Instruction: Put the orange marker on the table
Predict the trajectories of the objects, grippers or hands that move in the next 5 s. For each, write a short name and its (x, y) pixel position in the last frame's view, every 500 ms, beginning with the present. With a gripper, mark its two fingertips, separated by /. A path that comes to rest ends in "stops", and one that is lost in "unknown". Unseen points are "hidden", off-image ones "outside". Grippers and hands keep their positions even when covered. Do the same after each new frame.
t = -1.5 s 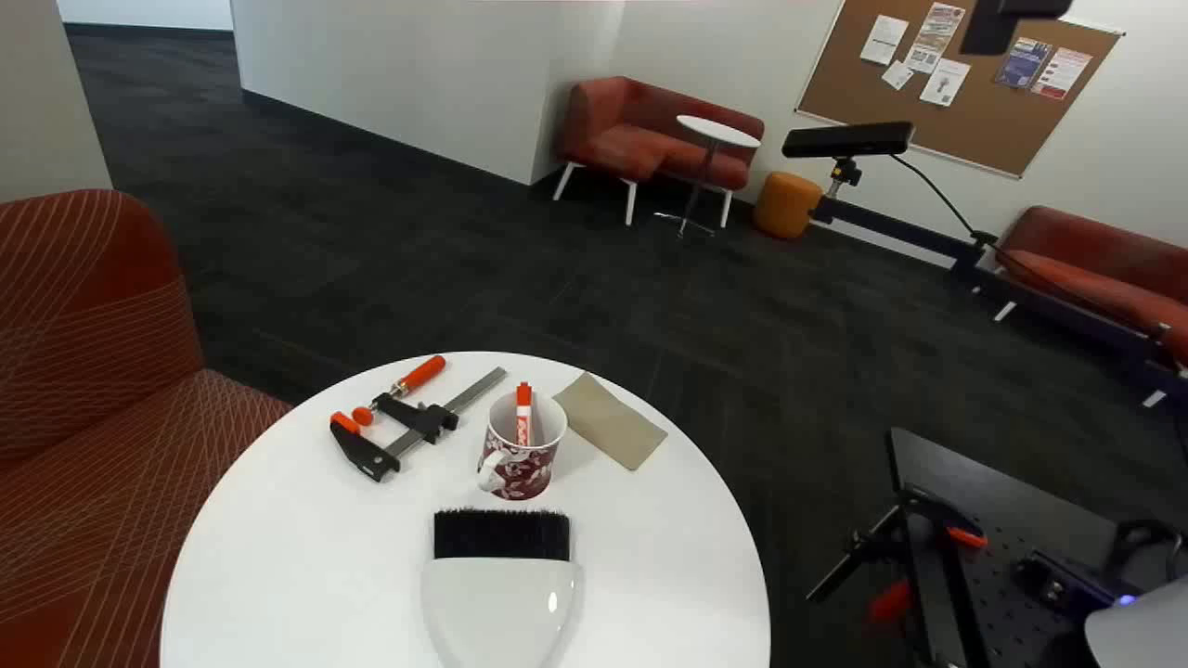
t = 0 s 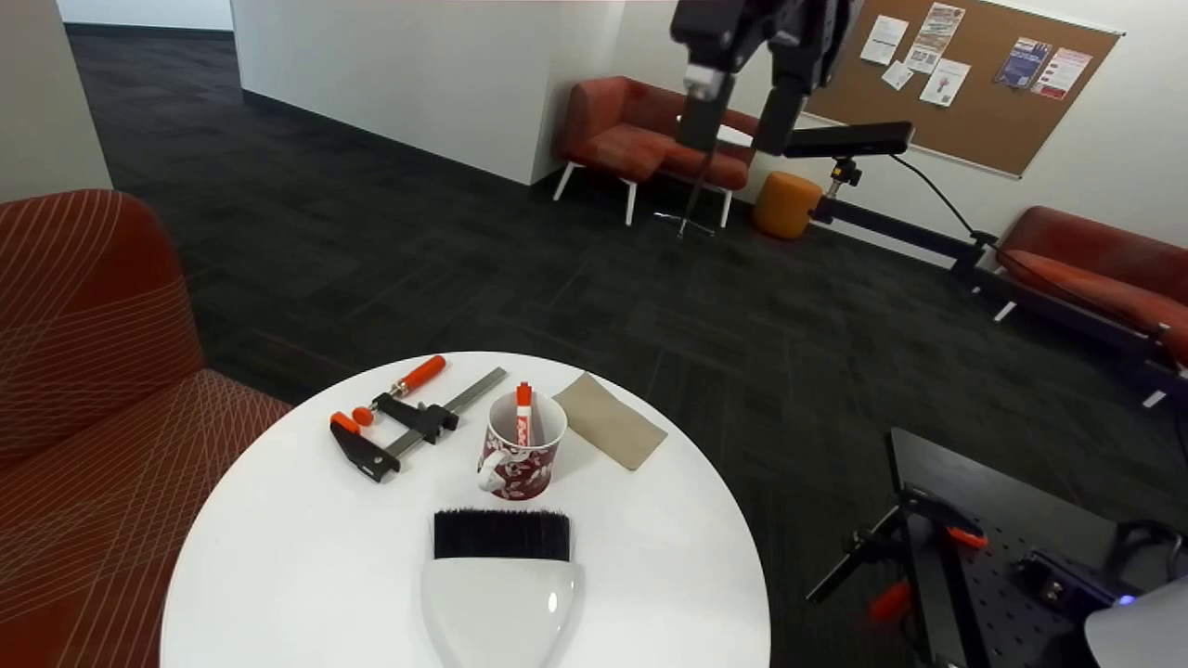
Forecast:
gripper: (756, 151)/(690, 145) (649, 240)/(566, 237) (622, 292)/(546, 295) (617, 320)/(544, 329) (617, 324)/(544, 334) (598, 366)/(525, 379) (563, 389)/(503, 396) (545, 401)/(504, 406) (541, 415)/(509, 420) (531, 417)/(504, 422) (519, 418)/(505, 421)

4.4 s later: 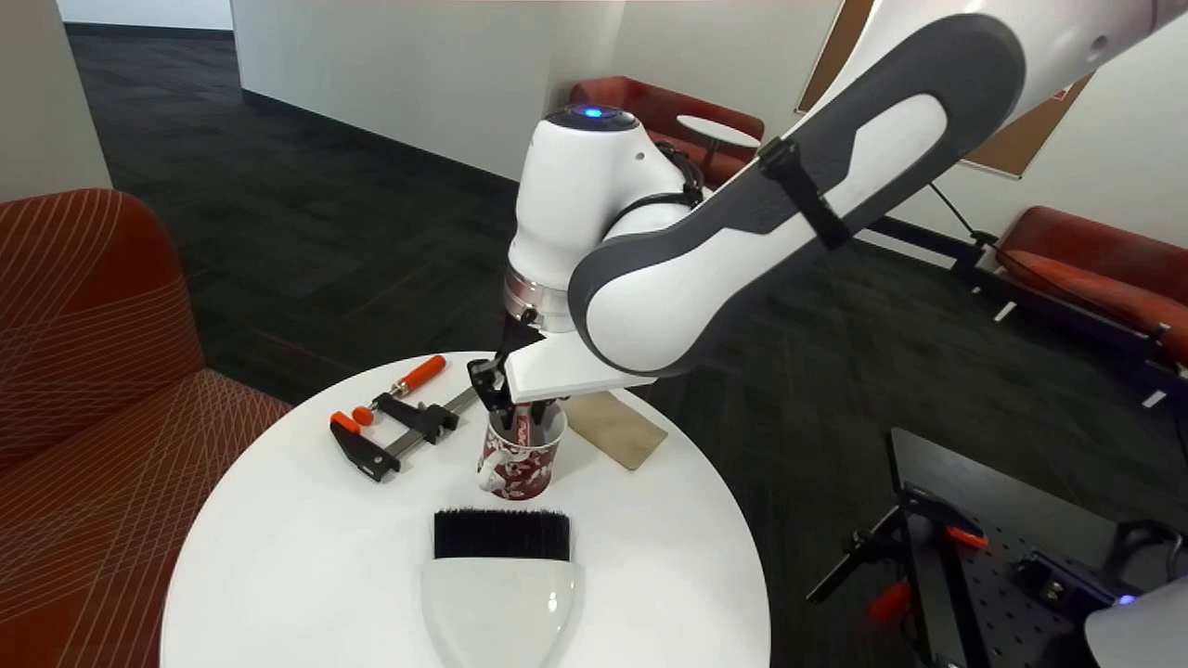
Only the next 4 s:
orange marker: (523, 432) (518, 431) (512, 412) (555, 388) (603, 438) (641, 481) (641, 500) (642, 519) (642, 533)
gripper: (534, 417)/(506, 422) (519, 420)/(505, 423) (517, 390)/(502, 393) (564, 355)/(548, 356) (627, 379)/(613, 382) (642, 467)/(627, 470) (640, 510)/(626, 514) (644, 508)/(613, 516) (638, 471)/(573, 483)

